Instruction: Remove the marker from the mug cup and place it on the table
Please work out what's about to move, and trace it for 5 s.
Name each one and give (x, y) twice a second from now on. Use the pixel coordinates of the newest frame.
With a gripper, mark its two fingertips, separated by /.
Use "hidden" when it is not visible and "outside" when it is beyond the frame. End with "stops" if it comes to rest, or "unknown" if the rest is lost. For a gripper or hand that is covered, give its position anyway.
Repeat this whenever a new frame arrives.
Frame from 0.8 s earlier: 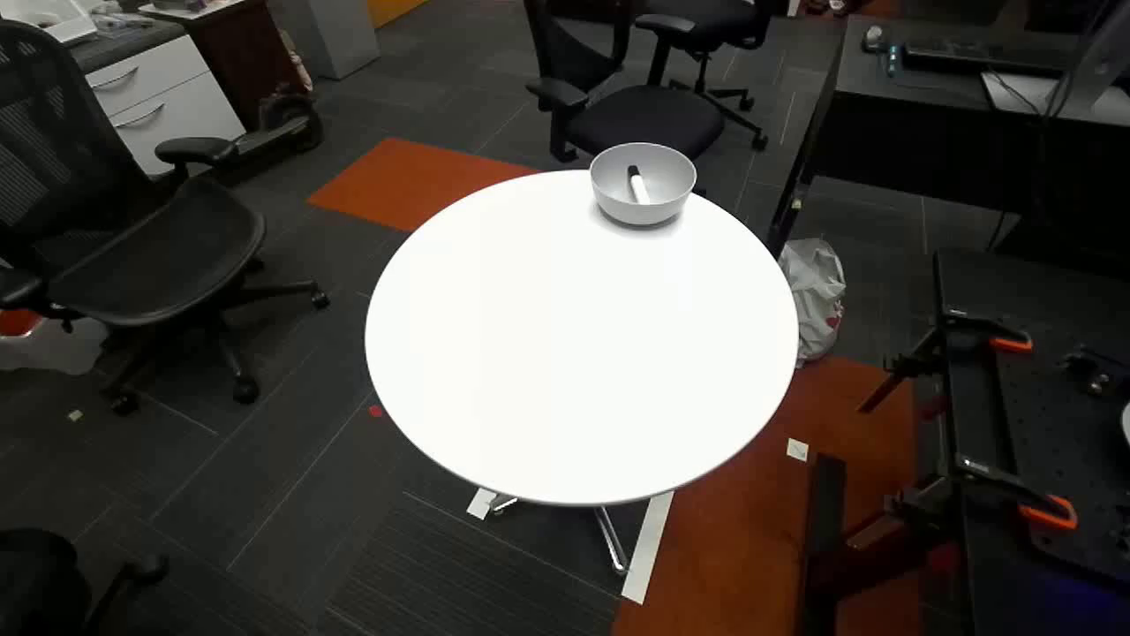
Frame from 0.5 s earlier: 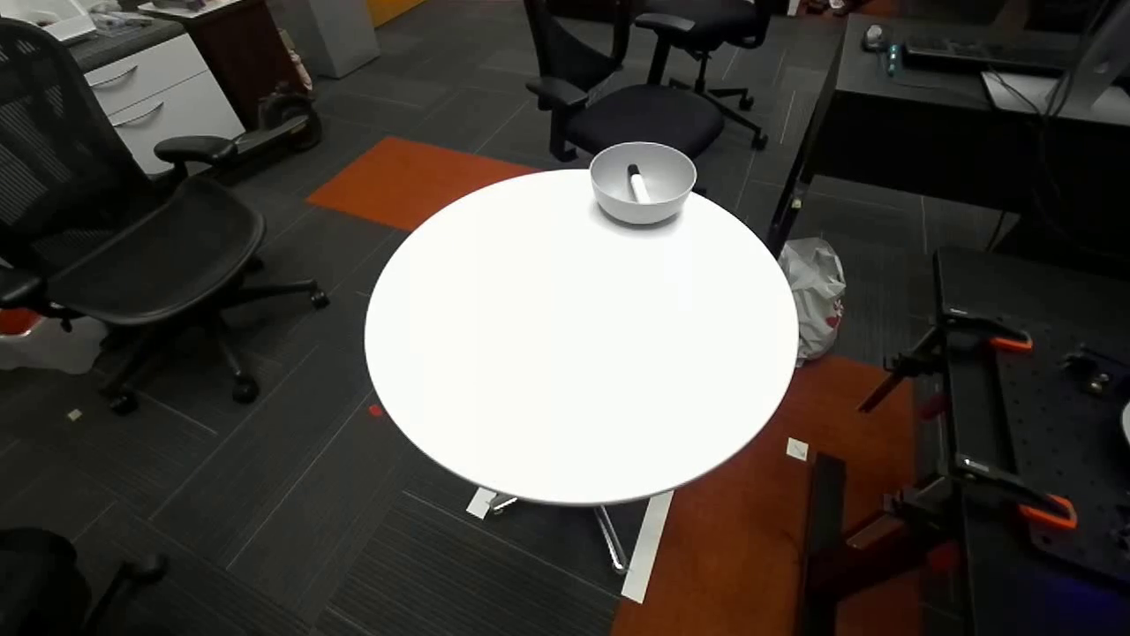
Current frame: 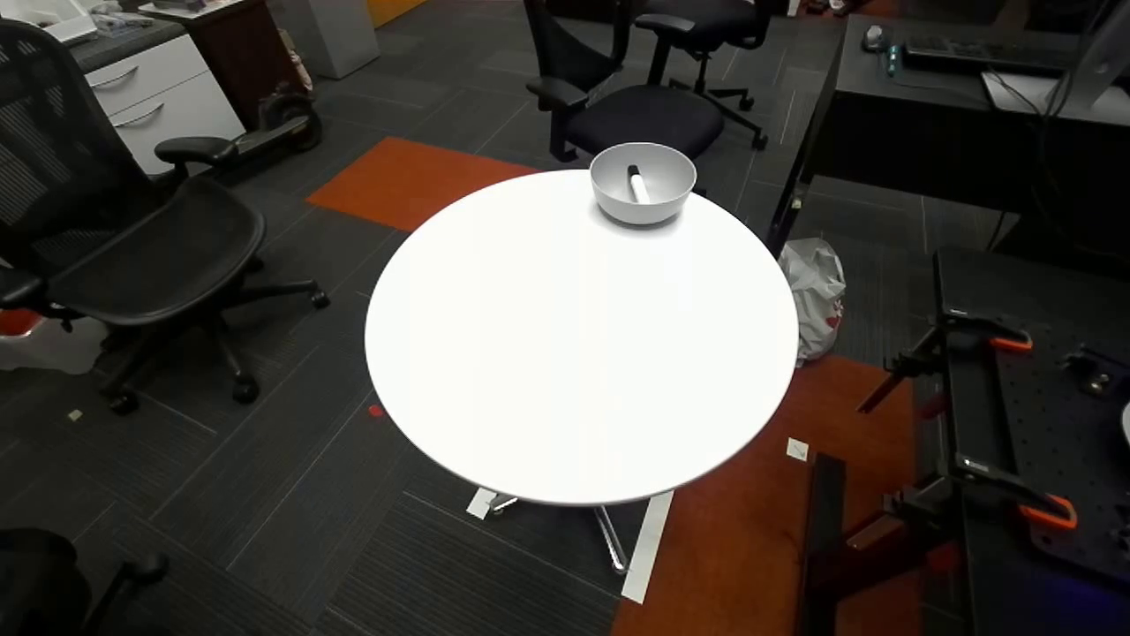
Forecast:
gripper: outside outside outside (766, 23)/(675, 19) (713, 67)/(634, 63) (698, 116)/(629, 116) (692, 140)/(631, 140) (692, 142)/(631, 143) (685, 148)/(625, 146) (680, 166)/(624, 162) (673, 178)/(620, 174)

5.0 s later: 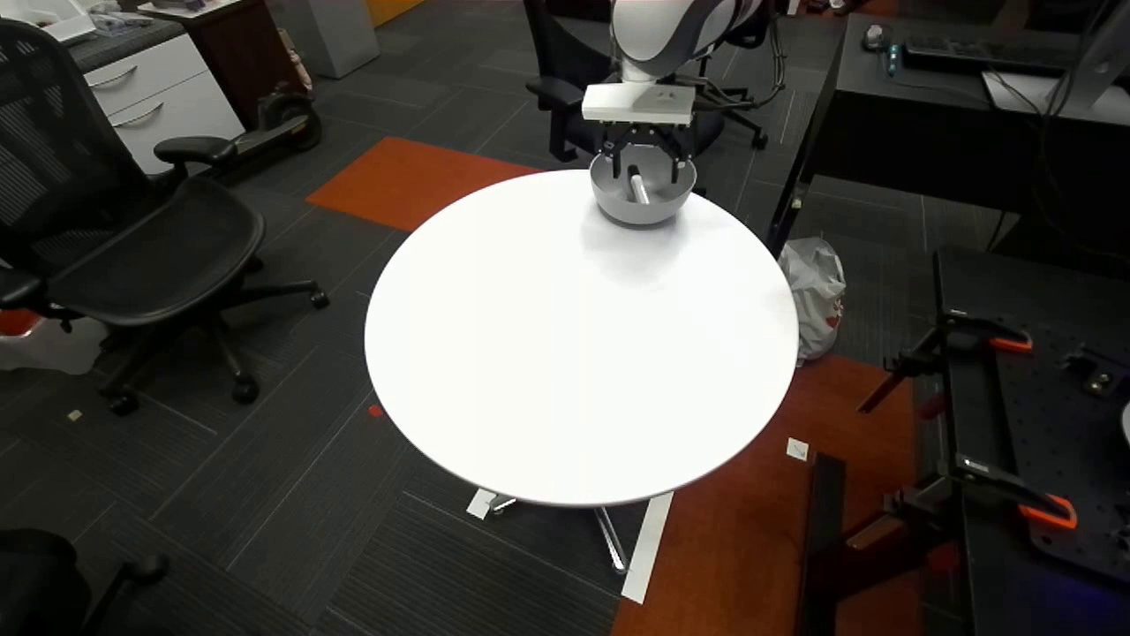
white marker with black cap: (637, 184) (637, 184) (637, 184) (637, 184) (633, 163) (624, 124) (605, 121) (582, 179) (570, 238) (564, 290) (559, 323)
gripper: (673, 178)/(620, 174) (671, 186)/(619, 182) (663, 194)/(626, 191) (649, 197)/(638, 197) (641, 177)/(630, 175) (631, 130)/(620, 126) (611, 124)/(598, 120) (580, 176)/(565, 174) (573, 242)/(557, 243) (566, 289)/(551, 292) (559, 300)/(545, 303)

